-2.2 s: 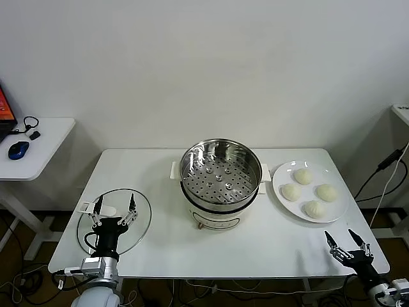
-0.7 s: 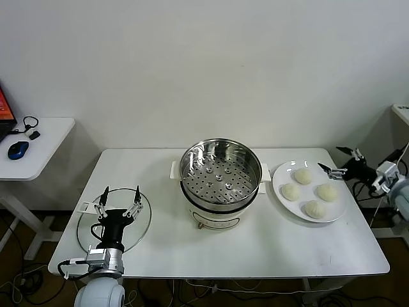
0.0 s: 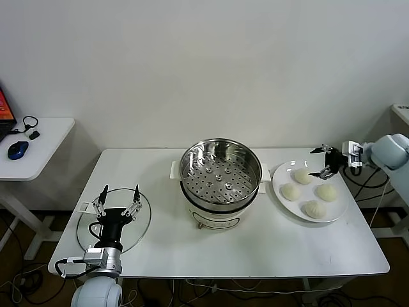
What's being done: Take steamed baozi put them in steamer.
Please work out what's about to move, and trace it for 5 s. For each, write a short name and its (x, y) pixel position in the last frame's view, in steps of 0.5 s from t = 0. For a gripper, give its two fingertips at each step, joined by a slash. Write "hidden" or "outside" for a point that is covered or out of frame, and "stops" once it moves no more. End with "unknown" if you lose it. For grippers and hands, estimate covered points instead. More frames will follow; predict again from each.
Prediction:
white baozi: (303, 176) (303, 176) (303, 176) (303, 176) (303, 176) (303, 176) (303, 176) (303, 176) (304, 173) (298, 153) (286, 130)
left gripper: (107, 184)/(137, 184) (107, 184)/(137, 184) (105, 185)/(135, 184) (105, 187)/(135, 187) (105, 191)/(135, 190) (105, 191)/(135, 191) (105, 192)/(135, 191) (105, 193)/(135, 191) (105, 194)/(135, 194) stops
right gripper: (308, 174)/(310, 153) (311, 173)/(306, 153) (309, 175)/(304, 155) (307, 180)/(302, 161) (305, 182)/(302, 164) (306, 184)/(303, 164) (305, 184)/(303, 168) (305, 184)/(304, 168) (306, 180)/(304, 165) (301, 161)/(297, 145) (292, 137)/(284, 122)

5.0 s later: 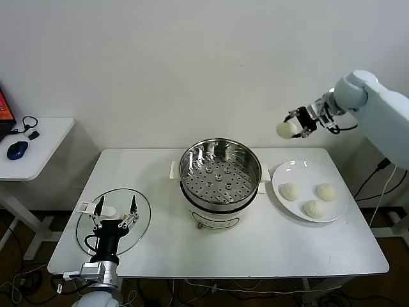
white baozi: (286, 130) (259, 136) (232, 142) (221, 150) (220, 157) stops
left gripper: (104, 195)/(134, 194) (101, 194)/(132, 193) (98, 193)/(129, 191) (95, 193)/(126, 191) (93, 195)/(125, 192) (94, 196)/(125, 193) (93, 196)/(125, 194) (95, 194)/(126, 192) (97, 193)/(129, 191) (97, 193)/(129, 191) (97, 196)/(129, 195)
right gripper: (292, 137)/(284, 122) (267, 140)/(255, 128) (243, 143)/(226, 134) (232, 150)/(214, 143) (231, 158)/(212, 151) (231, 159)/(210, 150) (236, 158)/(210, 146) (259, 147)/(237, 132) (300, 153)/(285, 133) (315, 175)/(305, 155) (304, 191)/(296, 171)

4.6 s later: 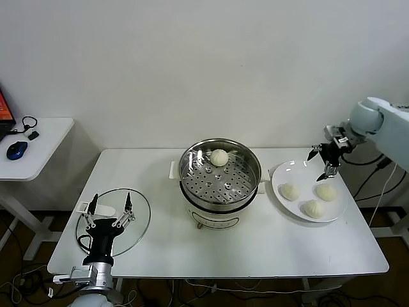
white baozi: (291, 192) (291, 192) (291, 192) (291, 192) (291, 192) (289, 189) (283, 163) (277, 137) (241, 131) (212, 152) (199, 172)
left gripper: (97, 193)/(129, 191) (96, 197)/(128, 196) (98, 199)/(129, 198) (98, 200)/(129, 199) (98, 201)/(129, 200) (98, 203)/(129, 201) (100, 201)/(131, 200) (102, 199)/(133, 198) (103, 194)/(135, 194) stops
right gripper: (316, 180)/(307, 160) (301, 193)/(293, 174) (298, 198)/(291, 179) (295, 200)/(288, 182) (293, 201)/(288, 183) (292, 198)/(288, 181) (286, 172)/(281, 154) (280, 146)/(275, 128) (245, 141)/(240, 122) (216, 162)/(210, 143) (203, 181)/(196, 162)

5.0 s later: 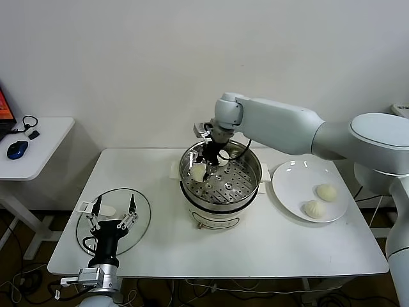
left gripper: (101, 194)/(133, 193) (102, 195)/(133, 193) (102, 196)/(134, 194) (103, 195)/(134, 193) (103, 196)/(135, 195) (102, 196)/(134, 195) (103, 198)/(135, 196) (104, 199)/(136, 197) stops
right gripper: (203, 181)/(196, 162) (202, 183)/(195, 164) (203, 185)/(194, 163) (233, 167)/(222, 146) (275, 155)/(262, 134) (319, 175)/(305, 153) (328, 198)/(316, 177) (328, 213)/(317, 193) (324, 218)/(313, 198) (320, 218)/(309, 199) (318, 217)/(310, 199)

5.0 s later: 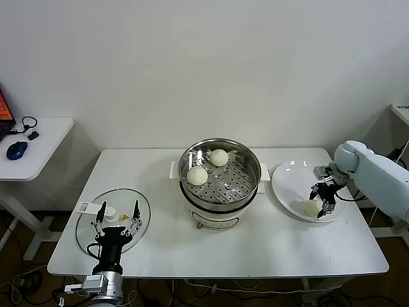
white baozi: (313, 209) (314, 206) (293, 173) (272, 141) (238, 155) (225, 178) (223, 189) (221, 192) stops
right gripper: (318, 217)/(310, 199) (319, 214)/(312, 196) (300, 179)/(289, 164) (281, 145)/(265, 132) (248, 156)/(229, 147) (236, 178)/(215, 172) (233, 187)/(213, 183) (232, 190)/(211, 186) (232, 192)/(208, 188) (236, 185)/(209, 179) (252, 163)/(227, 151)

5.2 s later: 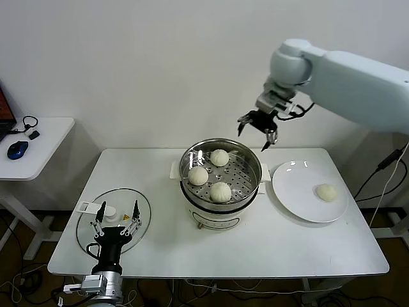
white baozi: (327, 193) (327, 193) (327, 193) (327, 193) (327, 193) (327, 193) (327, 192) (326, 186) (325, 179) (315, 162) (286, 140)
left gripper: (105, 201)/(137, 200) (110, 200)/(142, 199) (113, 200)/(144, 200) (112, 201)/(142, 200) (112, 202)/(142, 202) (112, 204)/(142, 203) (112, 205)/(142, 204) (112, 205)/(142, 204) (112, 205)/(142, 204) (114, 205)/(145, 204) (117, 203)/(148, 202)
right gripper: (261, 151)/(238, 136) (313, 150)/(298, 130) (339, 169)/(329, 148) (342, 191)/(336, 170) (335, 198)/(330, 178) (329, 201)/(326, 182) (328, 202)/(326, 183) (328, 196)/(326, 177) (327, 187)/(324, 170) (318, 170)/(314, 153) (290, 148)/(286, 131)

